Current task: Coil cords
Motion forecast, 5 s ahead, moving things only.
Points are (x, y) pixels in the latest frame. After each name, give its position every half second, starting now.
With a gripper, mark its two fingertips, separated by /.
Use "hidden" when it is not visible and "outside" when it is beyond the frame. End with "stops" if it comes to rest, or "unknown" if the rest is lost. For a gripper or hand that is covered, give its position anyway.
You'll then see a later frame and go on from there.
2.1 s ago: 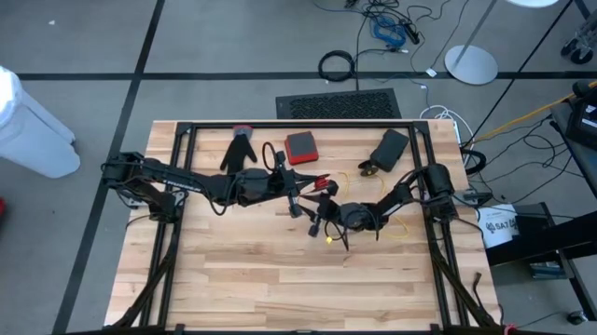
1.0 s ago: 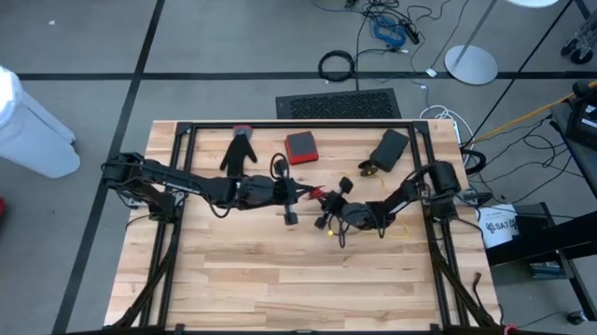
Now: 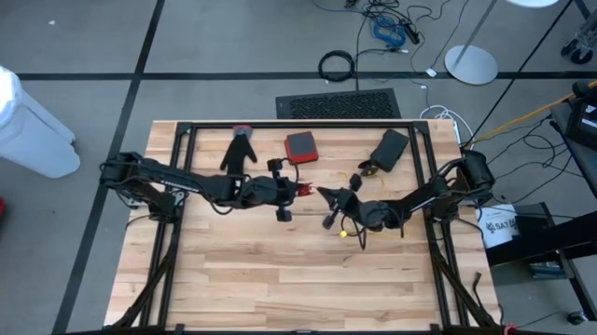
black spool of red wire: (303, 190) (309, 185) (313, 180) (316, 173) (316, 174) (315, 176) (317, 179) (319, 182) stops
robot's left gripper: (303, 184)/(303, 185) (309, 180)/(310, 180) (311, 173)/(312, 173) (313, 172)/(314, 172) (316, 169)/(317, 169) (314, 170)/(314, 171) (316, 173)/(316, 173) (318, 176)/(318, 177) stops
robot's right gripper: (318, 188)/(318, 188) (312, 190)/(312, 190) (312, 188)/(312, 188) (313, 189)/(314, 187) (315, 190)/(315, 189) (316, 192)/(317, 191) (306, 203)/(308, 200) (288, 208)/(290, 205) (292, 208)/(294, 205) (291, 215)/(292, 211) (289, 212)/(290, 209)

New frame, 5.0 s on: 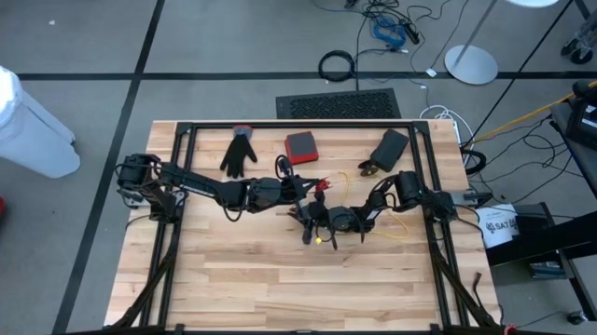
black spool of red wire: (321, 185) (322, 191) (313, 193) (301, 192) (304, 187) (312, 178) (320, 179) (315, 189) (310, 190) (309, 187) (308, 184)
robot's left gripper: (319, 179)/(319, 180) (319, 181)/(320, 181) (313, 186)/(313, 187) (301, 187)/(301, 188) (299, 181)/(299, 181) (310, 173)/(310, 174) (316, 172)/(317, 172) (314, 185)/(315, 185) (309, 185)/(309, 185) (306, 188)/(306, 188) (305, 187)/(305, 187)
robot's right gripper: (289, 212)/(290, 209) (293, 207)/(293, 207) (310, 197)/(310, 197) (325, 189)/(325, 189) (320, 193)/(320, 193) (303, 197)/(303, 197) (307, 193)/(307, 193) (320, 189)/(320, 189) (315, 190)/(315, 190) (316, 192)/(316, 192) (318, 198)/(319, 196)

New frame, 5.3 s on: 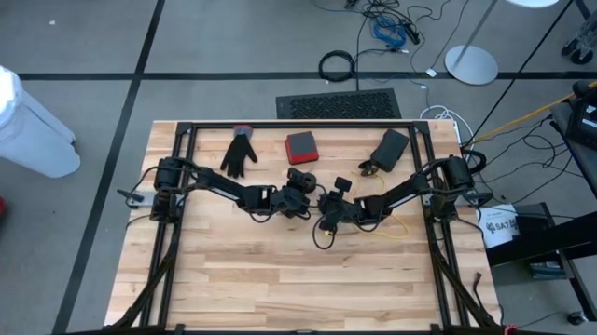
robot's left gripper: (305, 187)/(304, 190) (304, 192)/(302, 199) (302, 193)/(300, 202) (289, 179)/(290, 191) (248, 164)/(254, 176) (230, 166)/(235, 178) stops
robot's right gripper: (318, 200)/(319, 196) (319, 200)/(320, 196) (319, 201)/(320, 198) (322, 197)/(323, 193) (373, 187)/(373, 182) (391, 188)/(391, 183) (386, 188)/(386, 184) (379, 190)/(379, 190) stops

